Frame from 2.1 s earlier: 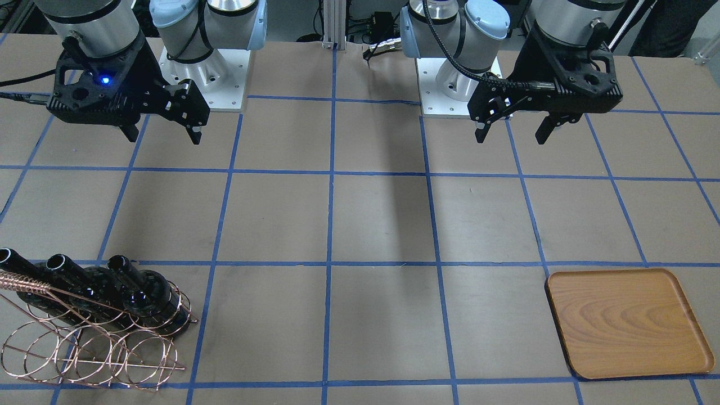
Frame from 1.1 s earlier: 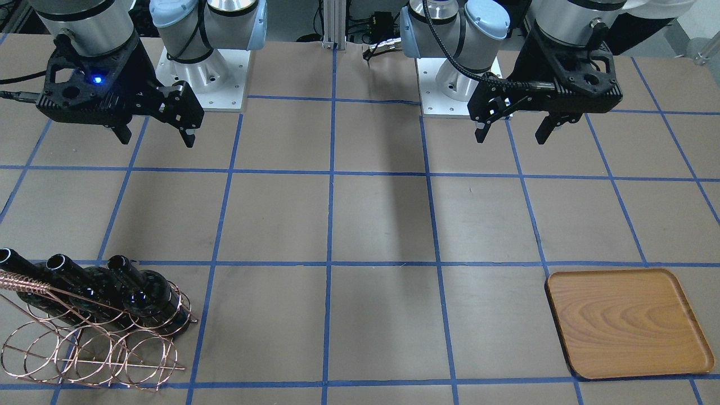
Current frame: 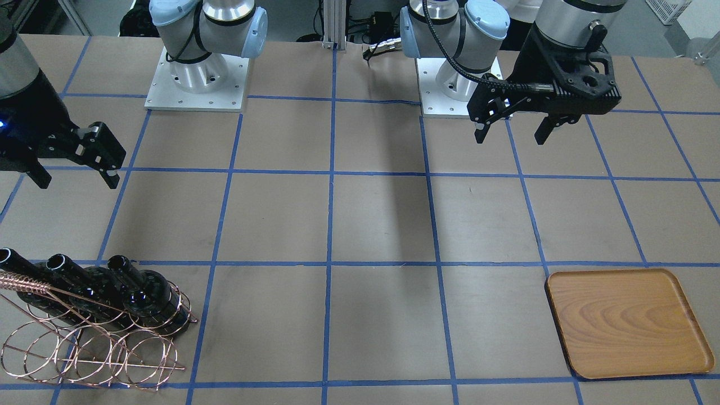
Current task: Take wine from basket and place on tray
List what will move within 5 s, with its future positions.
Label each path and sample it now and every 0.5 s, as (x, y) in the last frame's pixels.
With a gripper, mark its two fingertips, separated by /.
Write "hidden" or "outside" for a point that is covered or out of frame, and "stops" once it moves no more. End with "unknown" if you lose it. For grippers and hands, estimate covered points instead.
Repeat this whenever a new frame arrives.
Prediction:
robot's right gripper: (115, 184)/(51, 184) (104, 227)/(47, 226) (99, 247)/(46, 247) (91, 255)/(41, 254) (91, 265)/(46, 265) (90, 266)/(52, 266) (87, 273)/(62, 273) (88, 276)/(51, 276) (84, 277)/(58, 277) stops

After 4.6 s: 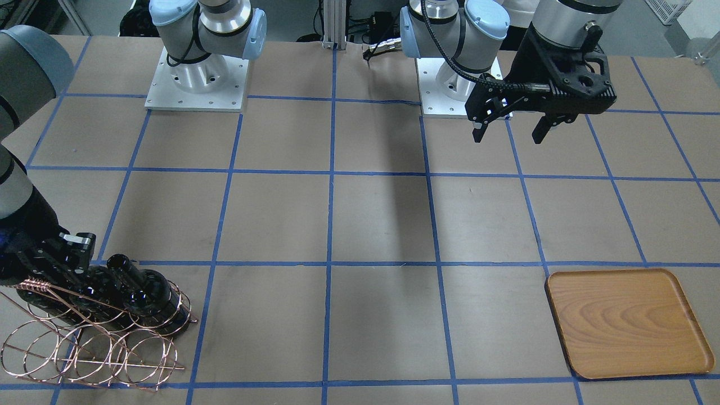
dark wine bottle: (93, 290) (93, 290) (92, 291) (92, 291) (92, 292) (92, 292) (91, 292) (86, 288) (78, 245) (96, 211) (180, 206)
robot's right gripper: (82, 277)/(61, 277) (75, 277)/(53, 278) (74, 278)/(52, 279) (76, 279)/(54, 280) (85, 277)/(44, 279) (85, 278)/(48, 280) (77, 281)/(55, 282) (70, 276)/(47, 277) (47, 220)/(22, 220) (51, 165)/(25, 165) (129, 161)/(106, 159)

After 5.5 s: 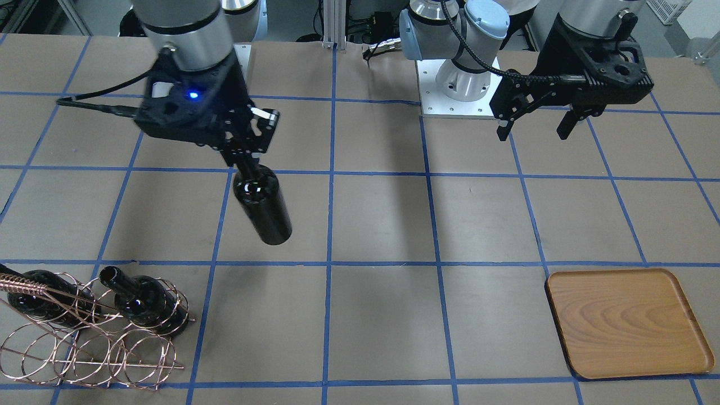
dark wine bottle: (261, 201) (296, 197) (332, 193) (367, 188) stops
robot's left gripper: (558, 133)/(502, 135) (580, 134)/(522, 135) (580, 132)/(523, 134) (578, 132)/(521, 132) (578, 131)/(520, 132) (571, 129)/(514, 130) (518, 126)/(464, 129) (450, 120)/(400, 127) (421, 128)/(374, 132) (410, 138)/(364, 141) (407, 141)/(363, 144)
robot's right gripper: (247, 165)/(227, 162) (336, 162)/(318, 160) (372, 157)/(355, 154) (375, 158)/(359, 156) (383, 159)/(350, 154) (364, 166)/(315, 159) (297, 193)/(244, 188) (209, 192)/(150, 191) (186, 168)/(125, 168) (185, 162)/(124, 164) (187, 154)/(128, 156)

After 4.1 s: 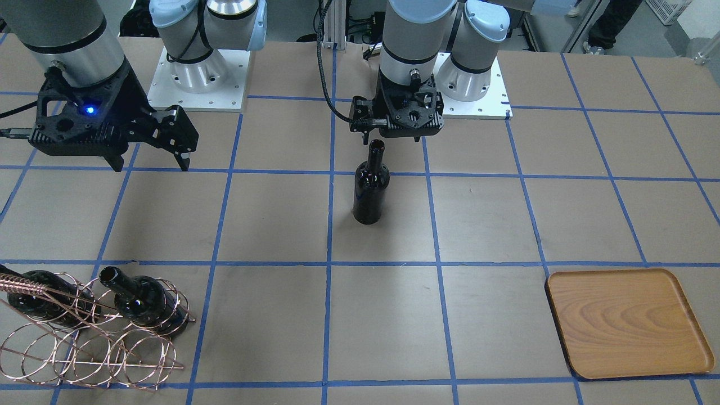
dark wine bottle: (370, 188) (370, 188) (370, 188) (370, 188) (370, 188) (370, 188) (383, 194) (417, 204) (510, 223) (573, 244) (614, 267)
robot's left gripper: (419, 129)/(373, 133) (409, 139)/(363, 142) (406, 143)/(362, 145) (400, 149)/(364, 151) (392, 149)/(372, 150) (391, 148)/(374, 149) (392, 148)/(376, 148) (432, 160)/(414, 160) (538, 180)/(518, 180) (638, 203)/(619, 202) (698, 232)/(679, 233)
robot's right gripper: (185, 167)/(125, 167) (185, 161)/(125, 163) (187, 154)/(128, 156) stops

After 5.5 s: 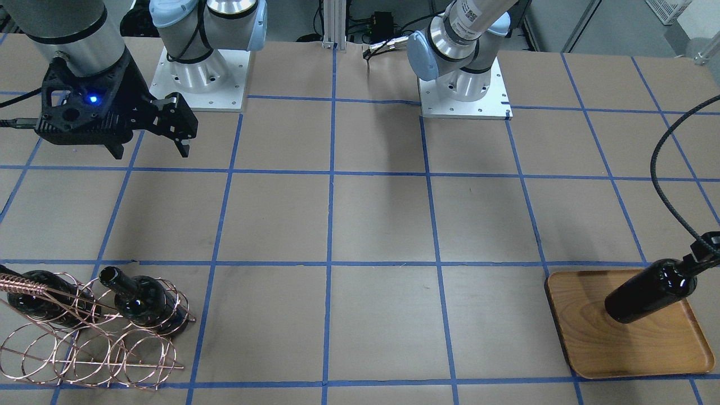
robot's left gripper: (709, 254)/(692, 255) (701, 263)/(685, 264) (700, 263)/(684, 264) (699, 262)/(682, 263) (709, 259)/(679, 260) outside/(676, 239) (646, 201)/(591, 195) (547, 159)/(488, 154) (517, 136)/(456, 131) (515, 130)/(455, 126) (514, 125)/(455, 121)
robot's right gripper: (185, 153)/(125, 155) (185, 153)/(125, 155) (184, 154)/(124, 155) (183, 154)/(123, 155) (176, 154)/(115, 154) (172, 154)/(110, 153) (172, 155)/(110, 154) (173, 155)/(112, 155) stops

